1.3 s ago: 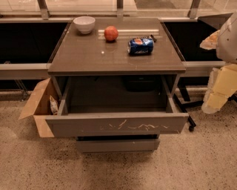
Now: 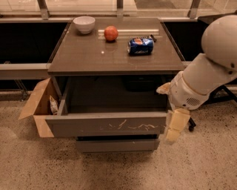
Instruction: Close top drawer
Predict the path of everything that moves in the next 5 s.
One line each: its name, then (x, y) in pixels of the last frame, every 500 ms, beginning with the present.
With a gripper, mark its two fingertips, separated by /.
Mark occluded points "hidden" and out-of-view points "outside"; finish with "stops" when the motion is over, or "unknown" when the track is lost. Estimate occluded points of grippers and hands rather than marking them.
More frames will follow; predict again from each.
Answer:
gray scratched drawer: (117, 105) (117, 105) (117, 105) (117, 105) (117, 105) (117, 104) (117, 102) (117, 99) (117, 93) (117, 91) (116, 90)
robot gripper: (157, 91)/(169, 142) (158, 91)/(169, 142) (150, 105)/(159, 143) (142, 121)/(147, 142) (141, 124)/(145, 137) (140, 126)/(143, 132) (139, 122)/(143, 134) (139, 112)/(145, 141) (140, 102)/(147, 138) (133, 108)/(139, 132) (127, 114)/(131, 125)

